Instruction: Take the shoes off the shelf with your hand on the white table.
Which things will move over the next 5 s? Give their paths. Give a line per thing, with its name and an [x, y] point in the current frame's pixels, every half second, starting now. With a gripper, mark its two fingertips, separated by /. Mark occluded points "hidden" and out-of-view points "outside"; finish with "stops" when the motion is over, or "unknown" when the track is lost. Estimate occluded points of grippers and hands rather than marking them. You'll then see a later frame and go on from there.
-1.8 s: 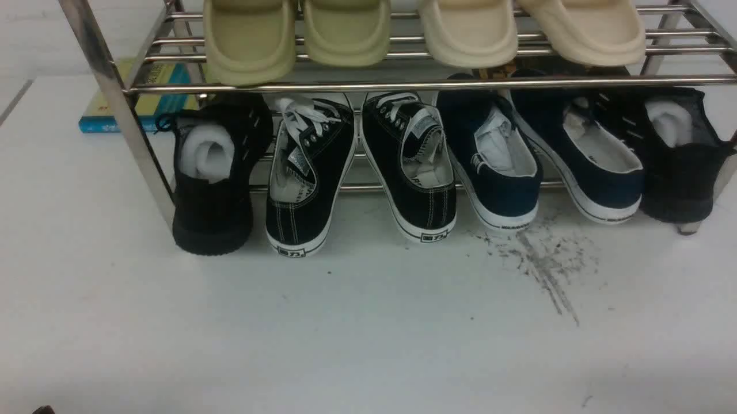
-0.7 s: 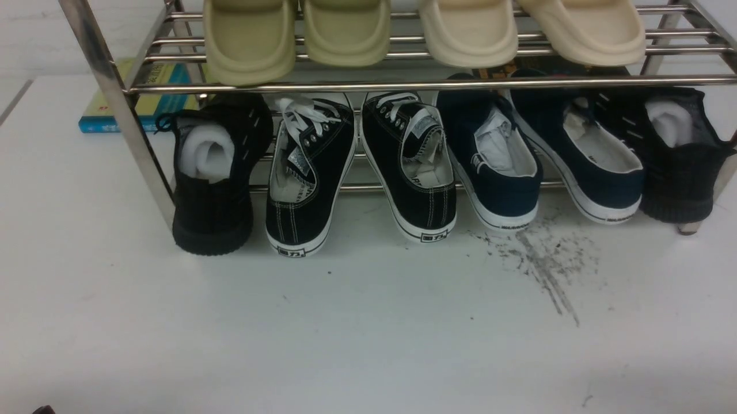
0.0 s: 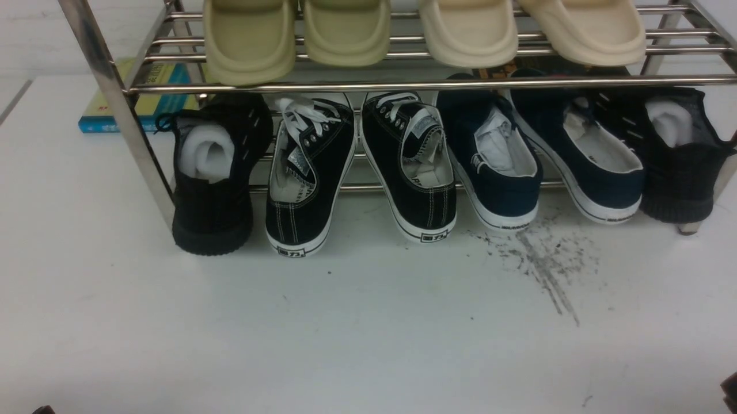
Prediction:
navy slip-on shoe: [489, 155] [489, 155] [489, 155] [489, 155] [495, 161] [505, 169] [546, 197] [582, 262] [541, 338] [440, 351] [408, 346]
robot's right gripper: [729, 386]/[733, 401] outside [684, 284]/[686, 284] [541, 175]/[560, 172] [512, 158]/[541, 157] [515, 164]/[526, 163] [562, 165]/[566, 165] [689, 299]/[695, 299] [598, 356]/[603, 357] [481, 377]/[486, 378] outside

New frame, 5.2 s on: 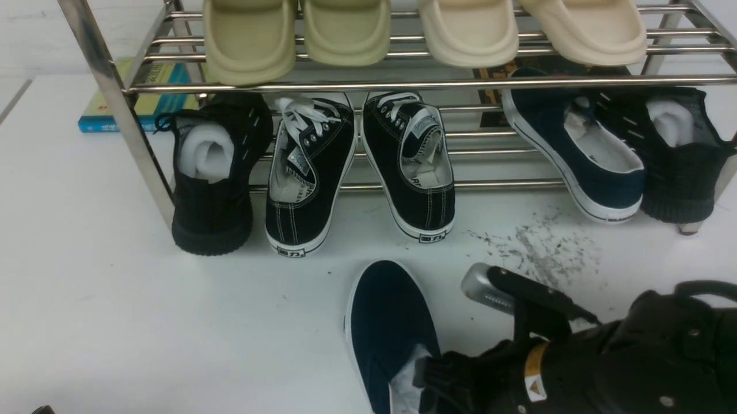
navy slip-on shoe: [577, 145] [577, 145] [577, 145] [592, 160] [608, 176] [578, 265] [560, 345] [533, 320] [522, 330] [513, 333] [510, 332]
robot's right gripper: [425, 407]/outside [564, 303]/[612, 300] [595, 165]/[608, 163] [552, 177]/[594, 160] [588, 186]/[591, 184] [564, 284]/[568, 282] [559, 405]/[563, 403] [515, 353]/[519, 352] [499, 378]/[503, 376] [488, 393]/[528, 376] [597, 238]/[598, 237]

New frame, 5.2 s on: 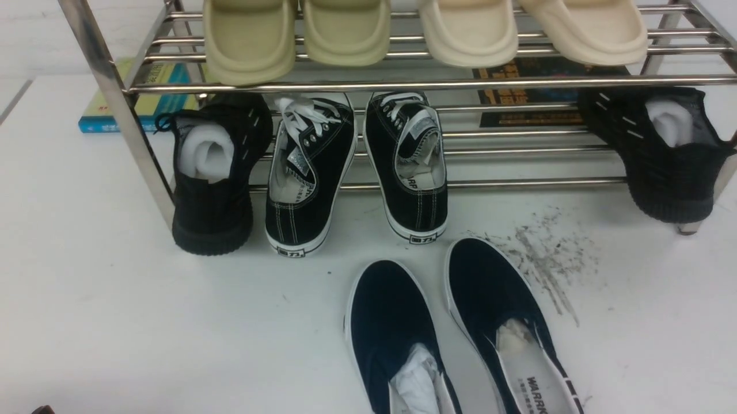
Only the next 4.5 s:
robot's right gripper: outside [676, 321]/[676, 321] [675, 317]/[675, 316] [675, 360]/[676, 357] outside outside outside stops

